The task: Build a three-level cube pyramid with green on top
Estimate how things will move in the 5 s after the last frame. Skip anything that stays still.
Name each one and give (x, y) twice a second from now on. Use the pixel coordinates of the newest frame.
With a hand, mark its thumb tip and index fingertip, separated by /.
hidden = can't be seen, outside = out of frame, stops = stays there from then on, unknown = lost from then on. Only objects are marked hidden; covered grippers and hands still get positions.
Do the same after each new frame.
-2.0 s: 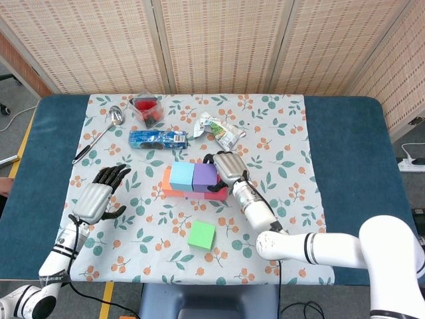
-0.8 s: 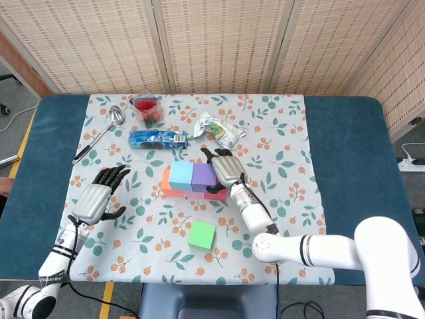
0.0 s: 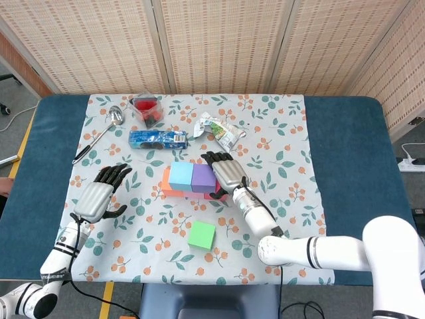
green cube: (201, 236) (201, 236) (201, 236) (201, 236) (201, 236) (202, 236) (205, 238) (258, 215) (280, 185) (266, 185) (265, 185)
left robot hand: (127, 205)/(132, 169) (120, 199)/(126, 165) (114, 200)/(116, 164) (109, 201)/(109, 164) (106, 203)/(105, 166) (105, 204)/(103, 167) (106, 205)/(104, 167) (107, 207)/(106, 168) (106, 208)/(104, 170) (103, 208)/(101, 171) (100, 209)/(97, 171)
right robot hand: (210, 195)/(201, 156) (235, 187)/(227, 146) (244, 219)/(230, 177) (240, 246)/(219, 206) (219, 255)/(194, 220) (208, 253)/(184, 218) (207, 253)/(191, 230) (258, 232)/(244, 206) (276, 199)/(267, 172) (266, 198)/(256, 161) (274, 195)/(254, 163)

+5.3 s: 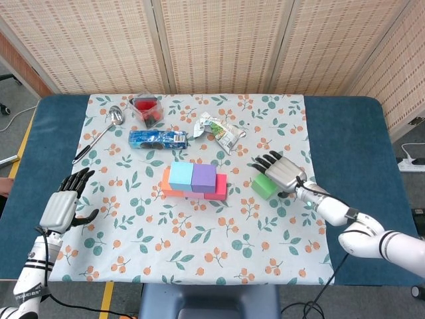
green cube: (265, 185) (264, 183) (263, 179) (264, 179) (264, 179) (264, 179) (264, 179) (261, 175) (251, 163) (228, 159) (207, 162)
left robot hand: (98, 209)/(94, 171) (98, 210)/(94, 171) (99, 210)/(96, 172) (100, 211)/(96, 172) (98, 211)/(94, 173) (97, 210)/(93, 172) (96, 210)/(91, 172) (98, 212)/(95, 174) (102, 212)/(101, 174) stops
right robot hand: (278, 194)/(252, 165) (275, 190)/(253, 166) (271, 188)/(256, 164) (269, 190)/(254, 157) (271, 192)/(251, 158) (274, 188)/(254, 162) (275, 187)/(255, 164) (272, 184)/(253, 161) (260, 175)/(243, 147) (237, 171)/(221, 140) (213, 175)/(197, 142)

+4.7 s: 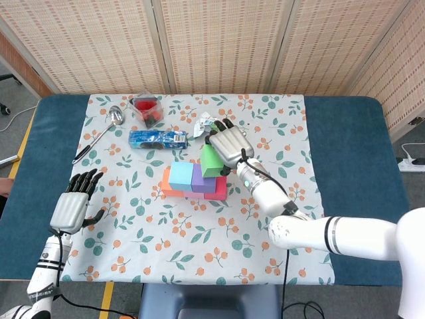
green cube: (214, 160) (201, 163) (192, 165) stops
right robot hand: (222, 173)/(206, 142) (206, 176)/(190, 143) (198, 178)/(181, 145) (196, 179)/(179, 146) (195, 179)/(178, 146) (194, 179)/(176, 146) (195, 179)/(178, 146) (195, 179)/(176, 137) (203, 175)/(185, 125) (205, 183)/(186, 135) (199, 183)/(181, 139)

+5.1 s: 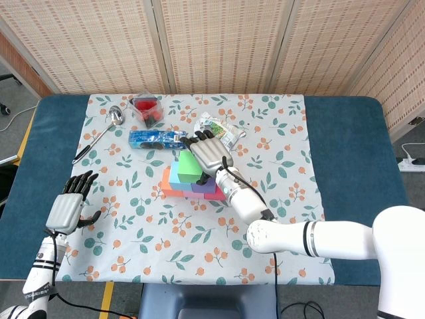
left robot hand: (100, 211)/(98, 174) (100, 211)/(98, 174) (101, 211)/(99, 174) (101, 211)/(99, 175) (102, 212)/(100, 175) (101, 212)/(99, 175) (102, 212)/(99, 175) (101, 213)/(98, 175) (101, 213)/(98, 175) (103, 212)/(102, 175) (107, 212)/(109, 177)
right robot hand: (197, 183)/(180, 139) (196, 183)/(182, 149) (196, 182)/(183, 150) (196, 181)/(183, 149) (195, 182)/(183, 150) (194, 182)/(183, 150) (195, 181)/(183, 150) (193, 183)/(182, 150) (194, 184)/(183, 150) (206, 184)/(192, 138) (242, 185)/(230, 138)

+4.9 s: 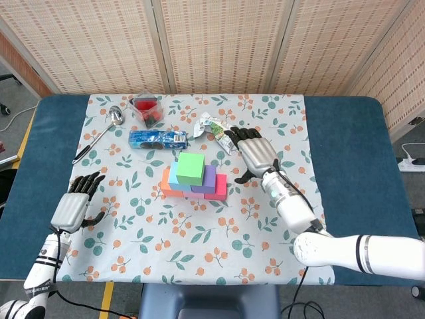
left robot hand: (104, 212)/(105, 175) (116, 214)/(126, 183) (141, 207)/(141, 181) (146, 207)/(146, 181) (155, 208)/(156, 183) (161, 210)/(160, 184) (162, 210)/(161, 184) (162, 211)/(161, 185) (162, 211)/(161, 184) (160, 211)/(160, 185) (145, 204)/(145, 177)
right robot hand: (235, 180)/(224, 132) (268, 203)/(252, 161) (252, 217)/(242, 177) (241, 218)/(233, 181) (234, 218)/(228, 181) (231, 216)/(225, 180) (230, 216)/(226, 179) (233, 218)/(228, 181) (231, 220)/(226, 182) (233, 220)/(226, 182) (242, 206)/(237, 165)

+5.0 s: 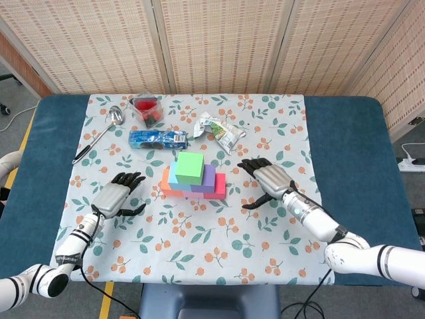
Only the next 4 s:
left robot hand: (145, 204)/(145, 177) (155, 205)/(157, 177) (162, 207)/(164, 179) (164, 208)/(166, 180) (165, 209)/(167, 181) (152, 208)/(153, 181) (153, 211)/(154, 185) (159, 212)/(160, 186) (160, 212)/(160, 185)
right robot hand: (242, 206)/(237, 165) (230, 216)/(223, 175) (223, 218)/(216, 178) (220, 217)/(214, 177) (224, 217)/(217, 177) (235, 218)/(229, 179) (234, 221)/(228, 183) (231, 221)/(226, 183) (229, 221)/(224, 183)

